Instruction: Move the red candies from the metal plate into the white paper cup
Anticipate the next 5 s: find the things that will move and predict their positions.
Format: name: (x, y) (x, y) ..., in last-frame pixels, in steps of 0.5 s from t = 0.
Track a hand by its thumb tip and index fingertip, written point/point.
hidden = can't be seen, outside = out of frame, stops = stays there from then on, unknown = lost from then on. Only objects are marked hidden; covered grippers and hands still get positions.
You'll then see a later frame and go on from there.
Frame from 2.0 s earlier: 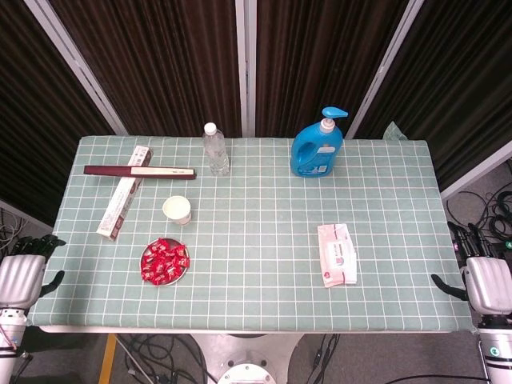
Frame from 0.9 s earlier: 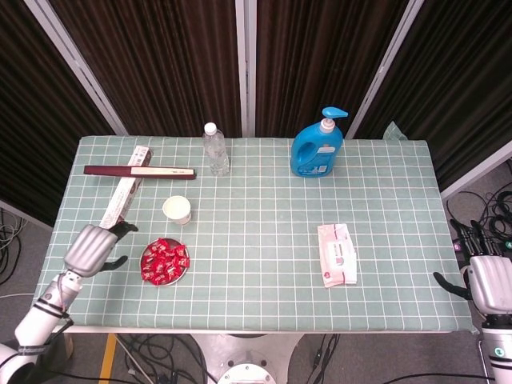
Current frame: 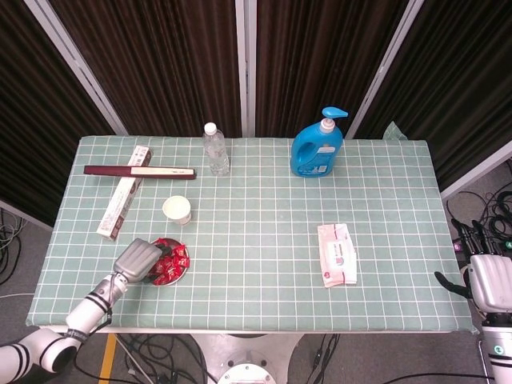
red wrapped candy: (166, 260) (168, 259) (172, 239) (185, 212) (183, 207) (222, 250) (219, 247) (219, 247) (220, 248) (219, 247) (196, 211)
red wrapped candy: (158, 265) hidden (169, 233) (180, 212) (174, 208) (180, 213) (180, 214) (180, 214) (180, 214) (180, 214) hidden
left robot hand: (158, 275)/(170, 253) (166, 267)/(170, 254) (171, 247)/(177, 234) (186, 218)/(189, 208) (179, 211)/(185, 200) (175, 207)/(183, 186) (184, 236)/(193, 221) (204, 256)/(214, 241) (212, 255)/(219, 243) (212, 251)/(215, 244) (189, 218)/(192, 211)
right robot hand: (436, 273)/(452, 220) (438, 274)/(455, 221) (439, 274)/(456, 221) (443, 274)/(462, 221) (442, 272)/(461, 219) (440, 273)/(459, 220) (438, 273)/(455, 220) (443, 274)/(462, 221) (446, 274)/(466, 222) stops

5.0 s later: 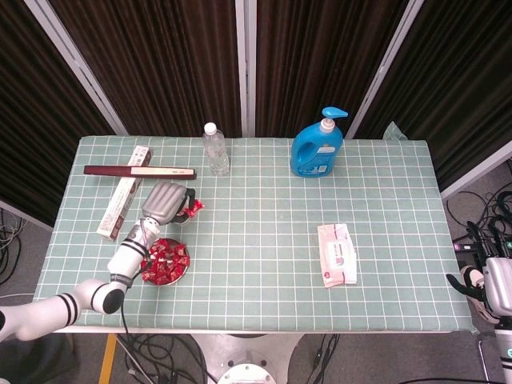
red wrapped candy: (194, 208) (182, 211) stops
red wrapped candy: (182, 261) (182, 261) (182, 261) (182, 261) (182, 261) (182, 261) (179, 259) (178, 217) (180, 208) stops
left robot hand: (187, 215)/(190, 209) (176, 209)/(180, 199) (171, 220)/(178, 208) (173, 252)/(181, 238) (179, 268)/(186, 254) (177, 266)/(184, 254) (173, 262)/(178, 254) (173, 220)/(176, 213) (172, 213)/(176, 201) (154, 230)/(161, 213) (155, 258)/(163, 242)
right robot hand: (447, 275)/(468, 222) (445, 275)/(465, 222) (442, 274)/(462, 221) (442, 274)/(461, 221) (442, 274)/(461, 222) (445, 275)/(464, 222) (446, 276)/(465, 223) (444, 274)/(463, 222) (445, 274)/(464, 222) (441, 275)/(459, 222) (439, 275)/(457, 222)

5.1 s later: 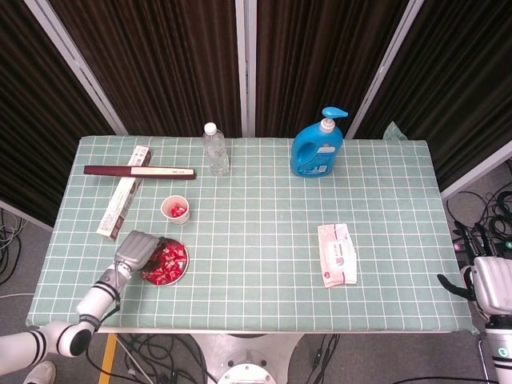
red wrapped candy: (170, 254) (171, 256) (175, 258) (173, 258) (169, 231) (177, 206) stops
left robot hand: (155, 264)/(164, 247) (164, 266)/(173, 250) (172, 265)/(178, 253) (168, 264)/(173, 254) (162, 235)/(164, 228) (167, 213)/(171, 203) (164, 212)/(171, 195) (173, 255)/(182, 237) (176, 269)/(184, 251) (174, 267)/(179, 250) (170, 266)/(175, 251)

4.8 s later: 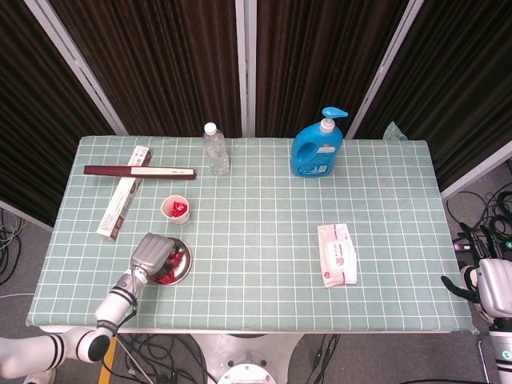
red wrapped candy: (174, 259) (171, 259) (173, 253) (182, 226) (182, 208) stops
left robot hand: (170, 266)/(176, 251) (168, 265)/(173, 252) (171, 258)/(175, 247) (182, 230)/(186, 221) (179, 213)/(182, 202) (178, 213)/(182, 203) (179, 212)/(186, 194) (165, 212)/(172, 189) (146, 263)/(152, 246) (150, 266)/(158, 250) (164, 270)/(168, 254)

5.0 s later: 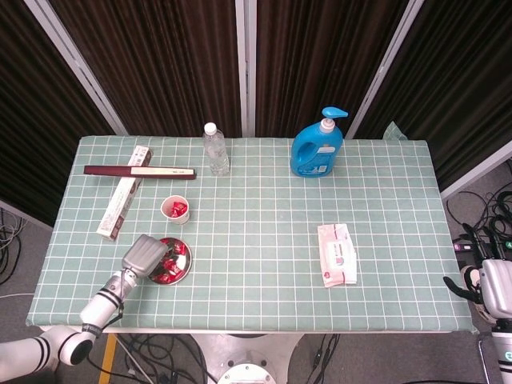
red wrapped candy: (167, 262) (167, 256) (168, 233) (174, 209) stops
red wrapped candy: (166, 246) hidden (164, 250) (164, 250) (164, 250) (164, 250) (162, 252) (164, 254) (166, 243) (177, 211) (175, 205)
left robot hand: (164, 270)/(168, 254) (163, 261)/(168, 248) (165, 235)/(169, 227) (170, 213)/(174, 203) (168, 213)/(175, 190) (152, 247)/(160, 229) (154, 259)/(162, 243) (157, 259)/(165, 247) (163, 248)/(169, 237) (174, 218)/(180, 206) (170, 214)/(178, 195)

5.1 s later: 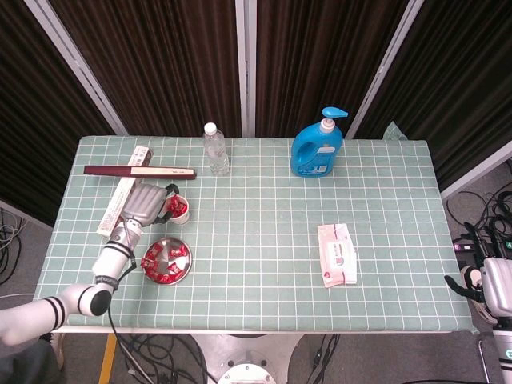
red wrapped candy: (178, 252) (178, 252) (178, 252) (177, 254) (175, 254) (174, 255) (173, 255) (174, 235) (176, 206) stops
left robot hand: (170, 213)/(178, 193) (170, 250)/(177, 234) (175, 263)/(180, 247) (179, 262)/(182, 249) (179, 261)/(180, 248) (176, 261)/(176, 248) (171, 261)/(173, 249) (169, 239)/(172, 229) (171, 210)/(176, 199) (162, 220)/(167, 206) (139, 243)/(143, 227)
right robot hand: (446, 277)/(466, 223) (443, 278)/(462, 224) (441, 278)/(458, 225) (440, 278)/(458, 225) (440, 278)/(458, 226) (441, 279)/(458, 226) (441, 279)/(458, 226) (441, 279)/(459, 226) (442, 278)/(461, 225) (442, 278)/(460, 225) (438, 278)/(455, 224)

